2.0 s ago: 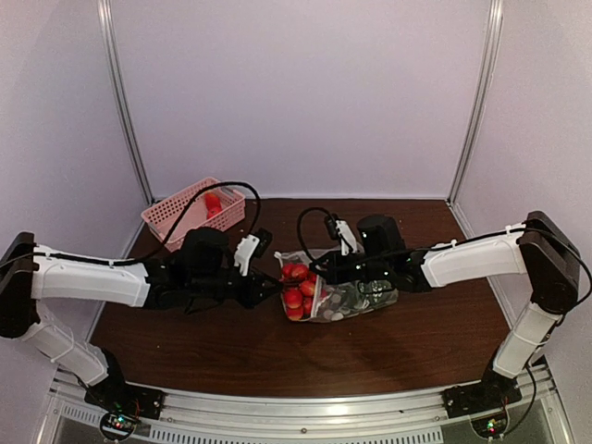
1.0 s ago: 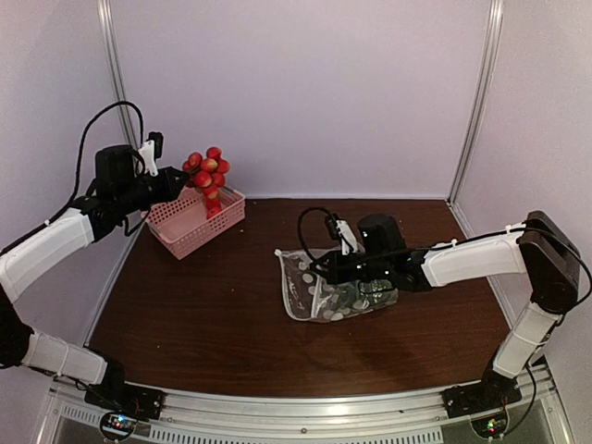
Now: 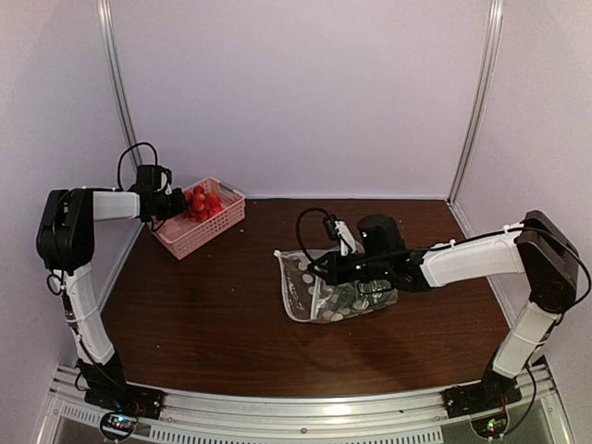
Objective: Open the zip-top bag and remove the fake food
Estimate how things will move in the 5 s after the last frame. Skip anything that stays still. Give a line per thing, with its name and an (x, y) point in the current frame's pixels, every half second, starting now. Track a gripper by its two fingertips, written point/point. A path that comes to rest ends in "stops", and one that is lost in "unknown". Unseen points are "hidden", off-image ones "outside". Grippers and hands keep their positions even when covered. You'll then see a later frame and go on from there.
clear polka-dot zip-top bag: (333, 286) (332, 285) (332, 285) (325, 285) (315, 286) (316, 288) (314, 289) (314, 290) (316, 291) stops
green fake cucumber: (346, 292) (345, 292) (345, 292) (338, 291) (329, 292) stops
green fake bell pepper: (376, 290) (375, 290) (374, 290) (367, 290) (355, 293) stops
robot's left gripper: (184, 206)/(187, 205) (180, 209)/(189, 204) (166, 181)/(179, 173) (212, 228)/(225, 225) (257, 268)/(269, 271) (275, 279)/(285, 280) (251, 264)/(260, 265) (286, 293)/(295, 298) (299, 297)/(310, 308) (303, 295)/(315, 309) (299, 300)/(310, 314)
robot's right gripper: (310, 268)/(310, 268) (310, 268)/(310, 268) (310, 268)/(310, 268) (300, 264)/(300, 264) (288, 261)/(288, 261) (288, 263)/(288, 263) (287, 268)/(287, 268) (287, 269)/(287, 269) (287, 271)/(287, 271) (289, 272)/(293, 272) (319, 242)/(336, 242)

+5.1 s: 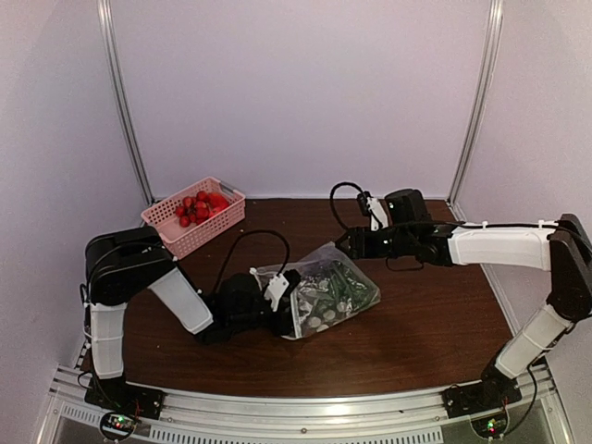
green fake cucumber: (329, 290) (329, 290) (329, 290) (326, 291) (315, 296) (293, 303) (269, 306) (238, 268) (206, 231) (179, 201) (180, 215)
purple fake eggplant: (321, 273) (321, 273) (321, 274) (318, 275) (313, 277) (308, 277) (304, 277) (310, 281) (315, 284) stops
green fake bell pepper: (356, 292) (356, 292) (354, 294) (348, 297) stops
robot's left gripper: (300, 300)/(311, 315) (304, 297)/(316, 313) (309, 295)/(321, 312) (314, 294)/(326, 311) (306, 300)/(312, 307) (289, 307)/(294, 314) (254, 320)/(259, 328) (217, 309)/(223, 314) (196, 247)/(204, 247) (176, 216)/(183, 213) (177, 229)/(184, 225)
robot's right gripper: (335, 244)/(352, 244) (349, 265)/(364, 264) (349, 275)/(349, 275) (342, 281)/(342, 281) (350, 275)/(350, 275) (358, 272)/(358, 272) (363, 271)/(363, 271) stops

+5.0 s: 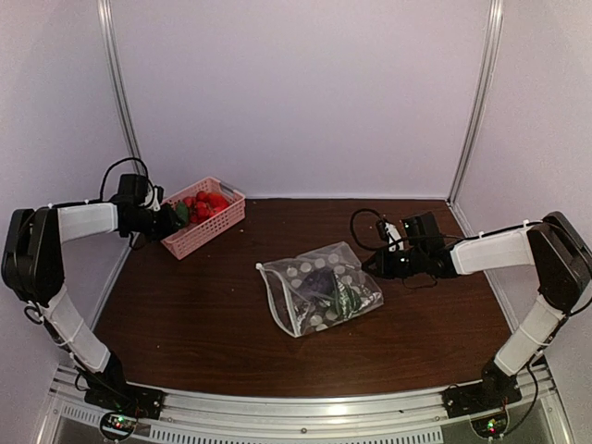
green fake cucumber: (180, 215) (173, 222) (168, 231) stops
purple fake eggplant: (315, 284) (315, 284) (315, 284) (315, 284) (315, 284) (315, 284) (317, 282) (310, 283) (278, 286) (246, 249) (219, 191)
robot's left gripper: (178, 229)/(184, 225) (169, 233)/(183, 224) (180, 229)/(194, 222) (227, 276)/(239, 276) (256, 292)/(266, 300) (281, 296)/(292, 311) (298, 288)/(311, 304) (293, 291)/(304, 304) (264, 304)/(276, 316) (221, 260)/(235, 265) (204, 193)/(217, 193)

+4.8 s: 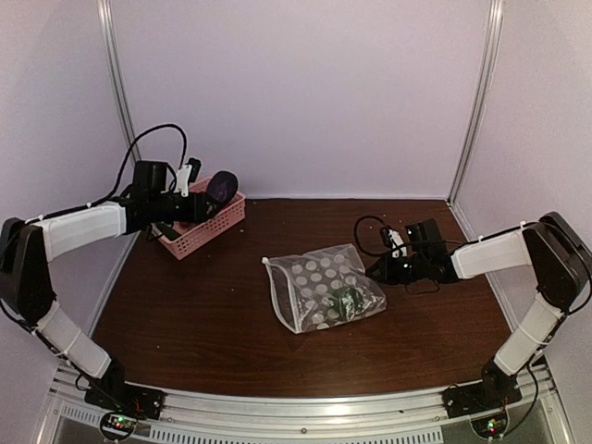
purple fake eggplant: (219, 191) (218, 191) (209, 196) (186, 196) (178, 210) (182, 223) stops
robot's left gripper: (207, 207)/(221, 207) (204, 195)/(217, 195) (203, 211)/(216, 211) (177, 212)/(192, 208) (167, 224)/(181, 217) (164, 220)/(186, 209) (195, 250)/(215, 247) (245, 280)/(255, 282) (283, 291)/(291, 293) (310, 302)/(318, 305) (327, 309)/(338, 317)
robot's right gripper: (367, 273)/(367, 273) (367, 273)/(367, 273) (367, 272)/(367, 272) (367, 272)/(367, 272) (367, 272)/(367, 272) (367, 271)/(367, 271) (368, 272)/(368, 272) (365, 270)/(377, 272) (369, 285)/(377, 287) (364, 299)/(368, 300) (359, 306)/(359, 306)

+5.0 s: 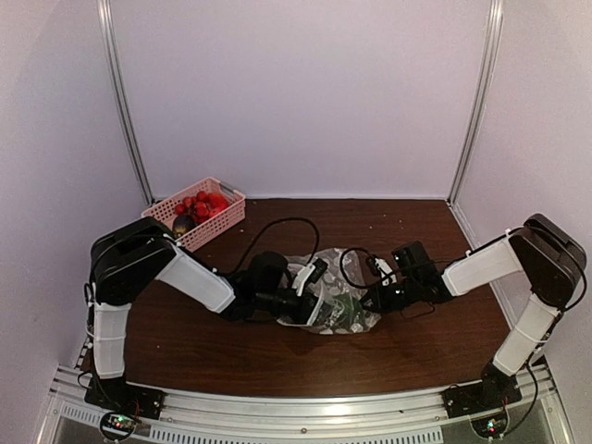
green fake bell pepper: (346, 310) (349, 314) (336, 315) (296, 297) (242, 239) (178, 198) (166, 203) (167, 217) (168, 218) hidden (168, 218)
robot's left gripper: (328, 309)/(340, 317) (337, 307)/(349, 315) (330, 311)/(339, 317) (286, 296)/(297, 300) (235, 243)/(247, 243) (167, 202)/(182, 195) (155, 205)/(171, 198) (152, 214)/(173, 207) (156, 199)/(184, 190) (230, 209)/(257, 214) (285, 242)/(307, 260)
robot's right gripper: (358, 306)/(358, 306) (352, 308)/(352, 308) (354, 306)/(354, 306) (372, 297)/(372, 297) (377, 294)/(377, 294) (378, 294)/(378, 294) (377, 293)/(377, 293) (376, 292)/(376, 292) (374, 285)/(374, 285) (364, 290)/(373, 289) (380, 304)/(389, 303)

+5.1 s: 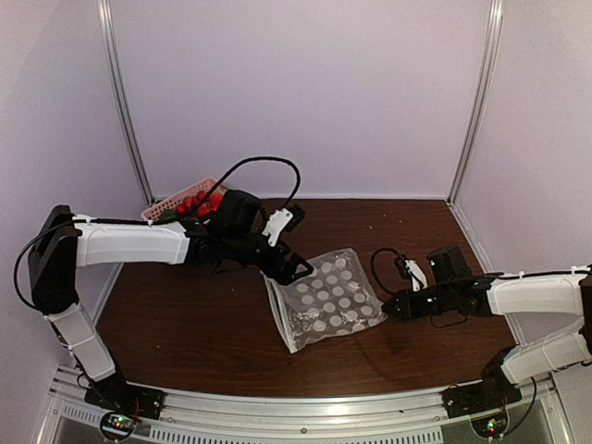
clear polka-dot zip-top bag: (323, 298) (325, 298) (325, 298) (325, 297) (325, 295) (321, 284) (303, 310) (291, 327) (297, 332) (303, 308) (317, 274)
robot's left gripper: (290, 252)/(312, 271) (293, 283)/(314, 303) (278, 306)/(299, 326) (283, 307)/(304, 327) (283, 307)/(304, 327) (281, 234)/(302, 257) (279, 223)/(285, 266) (286, 242)/(281, 283) (267, 270)/(267, 274) (278, 237)/(278, 239) (263, 210)/(281, 230)
robot's right gripper: (382, 309)/(388, 308) (385, 324)/(385, 324) (377, 313)/(388, 314) (372, 309)/(383, 312) (374, 304)/(374, 304) (373, 287)/(373, 287) (358, 306)/(358, 306) (346, 321)/(346, 321) (354, 313)/(354, 313) (361, 292)/(361, 292) (369, 273)/(376, 272)

